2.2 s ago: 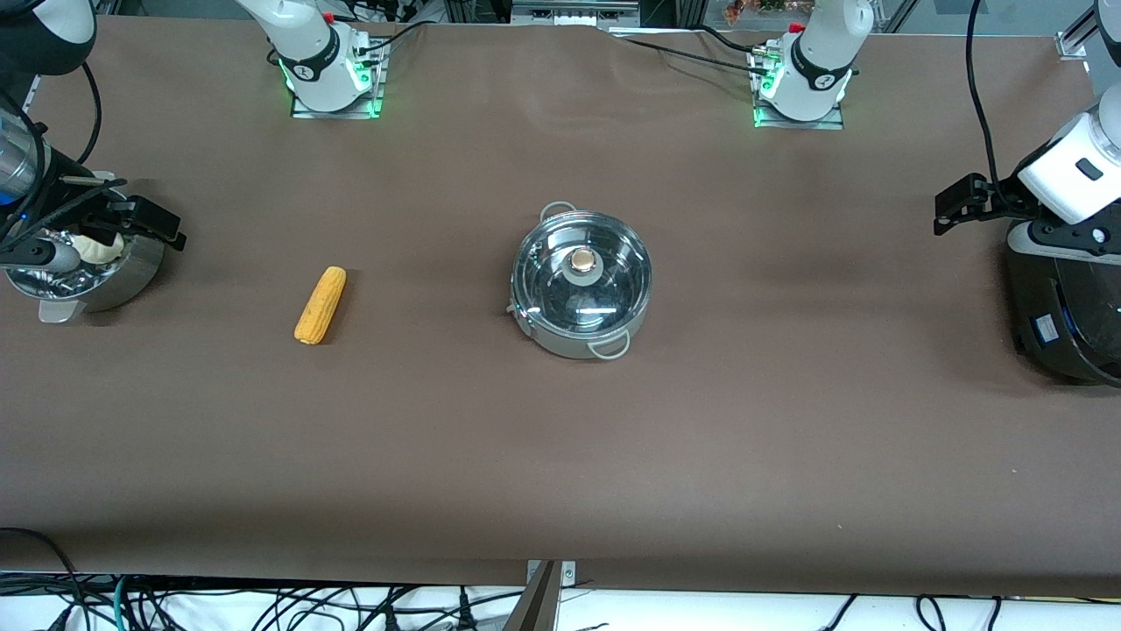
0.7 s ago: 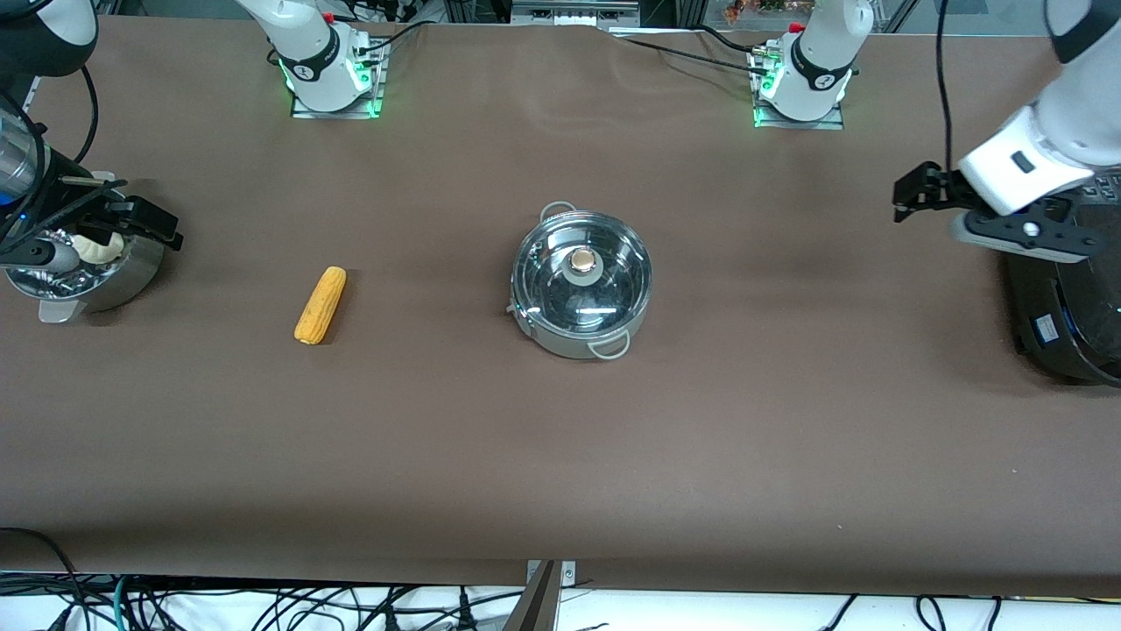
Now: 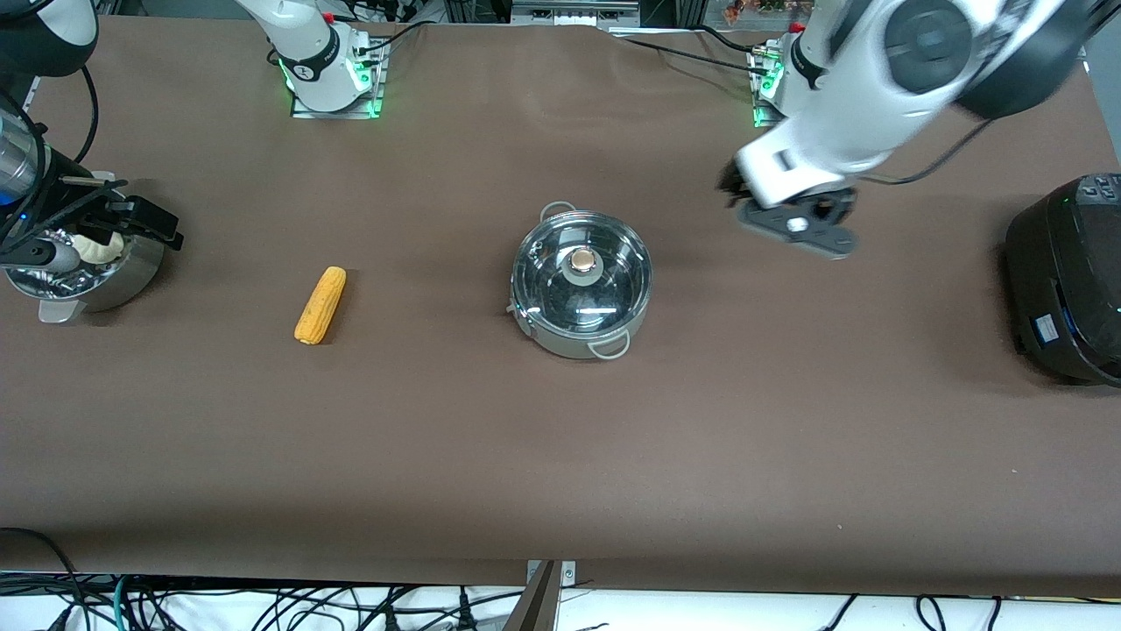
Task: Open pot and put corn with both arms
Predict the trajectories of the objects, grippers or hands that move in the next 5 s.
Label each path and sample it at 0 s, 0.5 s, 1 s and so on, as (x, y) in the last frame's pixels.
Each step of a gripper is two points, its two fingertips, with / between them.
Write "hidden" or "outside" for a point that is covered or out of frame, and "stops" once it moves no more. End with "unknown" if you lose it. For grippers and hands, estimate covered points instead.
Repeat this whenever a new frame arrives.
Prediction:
glass pot lid with knob: (582, 273) (582, 273) (582, 273) (582, 273) (582, 273) (583, 274) (606, 280) (718, 309) (792, 328) (813, 333) (827, 337)
robot's left gripper: (734, 201)/(796, 222) (605, 228)/(660, 246) (563, 247)/(614, 262) (551, 256)/(598, 269) (561, 262)/(599, 273) (569, 261)/(595, 268) (577, 256)/(604, 263) (683, 286)/(714, 296) (832, 322)/(861, 336) (840, 332)/(865, 342) (820, 328)/(843, 338)
robot's right gripper: (113, 239)/(177, 244) (113, 239)/(178, 244) (114, 239)/(178, 244) (114, 239)/(179, 243) (114, 239)/(178, 243) (114, 239)/(179, 243) (114, 239)/(179, 243) (114, 239)/(179, 243) (115, 239)/(179, 243) (139, 247)/(202, 250) (221, 291)/(276, 294)

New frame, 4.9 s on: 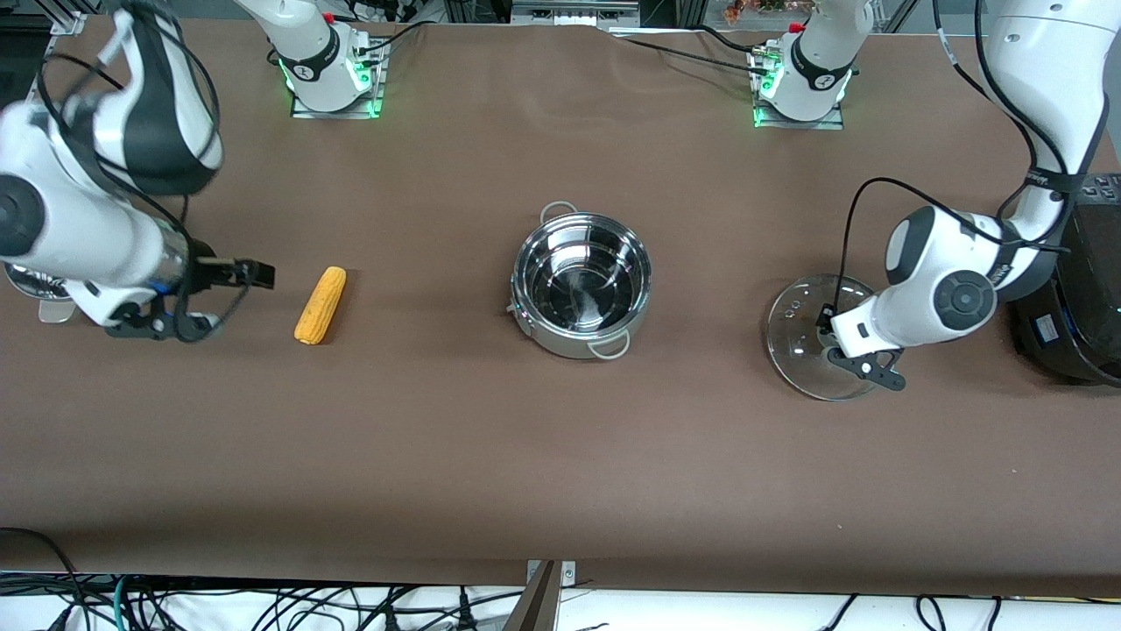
yellow corn cob: (320, 305) (320, 305) (320, 305) (320, 305) (326, 305) (333, 298) (385, 286) (465, 272) (566, 279) (591, 277) (589, 283)
robot's left gripper: (825, 329)/(848, 339) (815, 327)/(839, 337) (812, 324)/(847, 338) (827, 316)/(878, 332) (863, 277)/(927, 286) (916, 243)/(992, 250) (929, 234)/(1001, 239) stops
robot's right gripper: (211, 282)/(268, 282) (243, 308)/(293, 317) (283, 311)/(325, 324) (291, 309)/(331, 323) (312, 305)/(342, 316) (319, 301)/(338, 308) (361, 276)/(379, 279) (453, 276)/(472, 275) (559, 283)/(577, 282) (582, 278)/(600, 277) (577, 286)/(594, 285)

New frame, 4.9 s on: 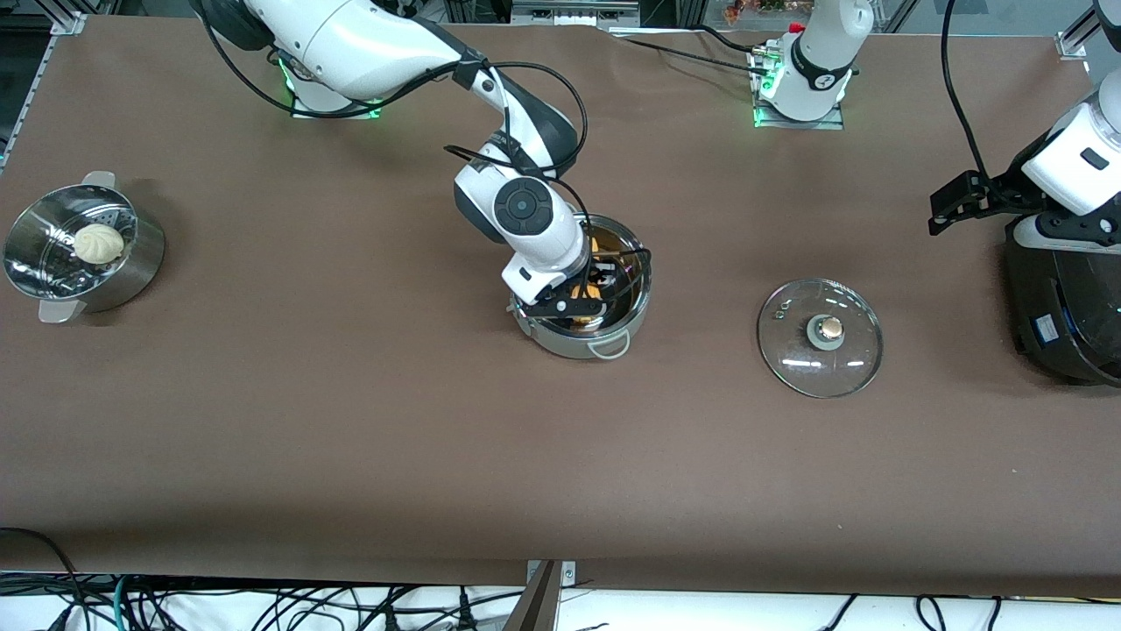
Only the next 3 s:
robot's right gripper: (578, 284)/(594, 283) (576, 288)/(592, 287) (561, 292)/(607, 289) (519, 297)/(571, 296) (439, 305)/(495, 309) (297, 312)/(355, 322) (170, 269)/(232, 279)

